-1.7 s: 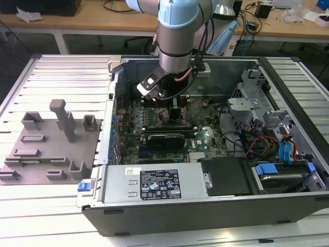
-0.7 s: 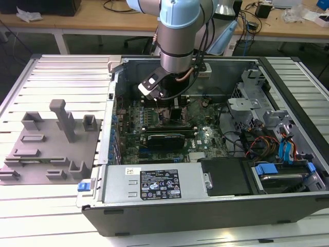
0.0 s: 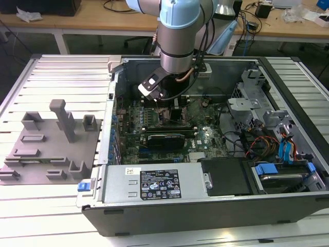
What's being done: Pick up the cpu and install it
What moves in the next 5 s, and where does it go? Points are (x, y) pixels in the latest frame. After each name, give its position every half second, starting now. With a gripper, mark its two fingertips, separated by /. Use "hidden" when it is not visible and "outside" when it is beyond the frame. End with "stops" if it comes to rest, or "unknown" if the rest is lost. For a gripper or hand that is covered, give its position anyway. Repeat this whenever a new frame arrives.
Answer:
gripper: (173, 123)/(171, 113) (173, 123)/(171, 113) (173, 124)/(171, 113) (173, 124)/(171, 113) (173, 124)/(171, 112) (173, 123)/(171, 111) (173, 121)/(172, 109) (173, 119)/(172, 111) (173, 117)/(172, 114) stops

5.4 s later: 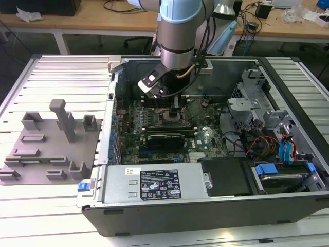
gripper: (172, 116)/(172, 116) (172, 116)/(172, 116) (172, 117)/(172, 117) (172, 117)/(172, 117) (172, 117)/(172, 117) (172, 117)/(172, 117) (173, 112)/(173, 112) (173, 108)/(173, 107) stops

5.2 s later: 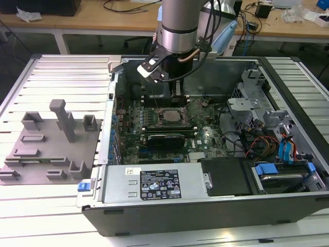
gripper: (174, 107)/(174, 107) (174, 104)/(174, 104) (174, 101)/(174, 101) (175, 98)/(175, 98) (175, 98)/(175, 98) (178, 98)/(178, 98) (182, 98)/(182, 98) (184, 98)/(184, 98) (189, 98)/(189, 98) (197, 98)/(197, 98) (203, 98)/(203, 98)

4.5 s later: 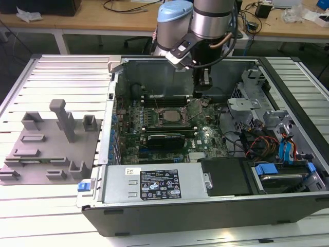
hinged metal CPU socket cover: (194, 109) (194, 109) (194, 109) (194, 109) (194, 109) (194, 109) (194, 109) (193, 109) (192, 108) (190, 108) (186, 110)
gripper: (197, 98)/(197, 98) (203, 98)/(203, 98) (206, 99)/(206, 99) (209, 103)/(209, 103) (209, 106)/(209, 106) (207, 108)/(207, 108) (205, 108)/(205, 108) (204, 108)/(204, 108) (201, 108)/(201, 108) (198, 108)/(198, 108) (194, 108)/(194, 108)

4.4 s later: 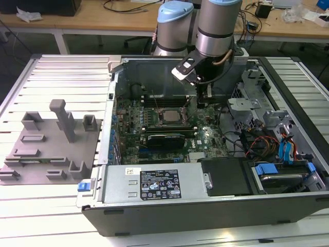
hinged metal CPU socket cover: (191, 108) (186, 110) (182, 111) (178, 113) (174, 115) stops
gripper: (199, 108)/(199, 108) (195, 108)/(195, 108) (189, 108)/(189, 108) (185, 108)/(185, 108) (184, 108)/(184, 108) (181, 108)/(181, 108) (178, 109)/(178, 109) (176, 110)/(176, 110) stops

